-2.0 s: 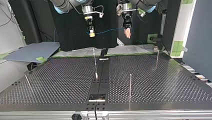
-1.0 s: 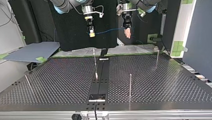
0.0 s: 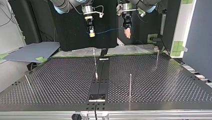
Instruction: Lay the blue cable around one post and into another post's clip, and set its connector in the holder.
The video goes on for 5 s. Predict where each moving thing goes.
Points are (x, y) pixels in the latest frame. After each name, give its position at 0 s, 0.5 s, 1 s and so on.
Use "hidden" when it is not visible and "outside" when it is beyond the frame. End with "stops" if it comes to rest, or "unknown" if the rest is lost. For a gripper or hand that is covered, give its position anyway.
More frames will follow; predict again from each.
blue cable: (121, 29) (121, 29) (121, 29) (121, 29) (121, 29) (121, 27) (121, 23) (119, 27) (118, 27) (116, 29) (112, 34)
robot's left gripper: (127, 32) (127, 32) (127, 32) (127, 32) (127, 32) (127, 28) (126, 23) (120, 26) (123, 30) (126, 31) (123, 36)
robot's right gripper: (92, 35) (92, 35) (92, 35) (92, 33) (93, 32) (93, 32) (93, 32) (99, 33) (90, 32) (81, 37) (71, 46)

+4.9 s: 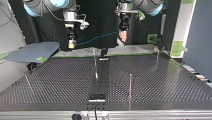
blue cable: (112, 33) (113, 39) (114, 46) (116, 54) (117, 62) (118, 71) (118, 79) (118, 82) stops
robot's left gripper: (123, 35) (124, 41) (130, 49) (133, 57) (140, 68) (145, 80) (144, 89) (145, 94) (145, 92) (144, 88) (144, 86)
robot's right gripper: (73, 45) (73, 48) (74, 52) (73, 59) (71, 65) (68, 72) (72, 78) (76, 78) (75, 79) (76, 78) (76, 75)

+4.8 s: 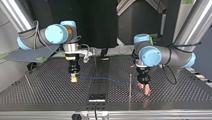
blue cable: (119, 82) (120, 80) (118, 81) (116, 81) (115, 78) (114, 74) (113, 73) (113, 73) (113, 73) (113, 71) (113, 70)
robot's right gripper: (75, 77) (78, 69) (73, 64) (66, 60) (67, 49) (70, 39) (71, 31) (71, 36) (71, 38) (73, 35) (75, 27)

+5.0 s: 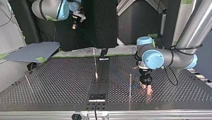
robot's left gripper: (146, 87) (146, 87) (146, 86) (146, 86) (146, 86) (148, 87) (148, 87) (148, 87) (147, 87) (147, 84) (146, 82)
robot's right gripper: (75, 27) (77, 23) (76, 28) (76, 32) (73, 37) (70, 39) (69, 45) (64, 50) (61, 52) stops

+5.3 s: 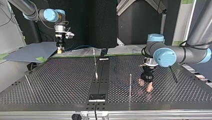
robot's left gripper: (145, 84) (144, 85) (142, 82) (141, 82) (143, 78) (153, 82) (158, 87) (149, 87) (141, 83) (142, 73) (146, 66)

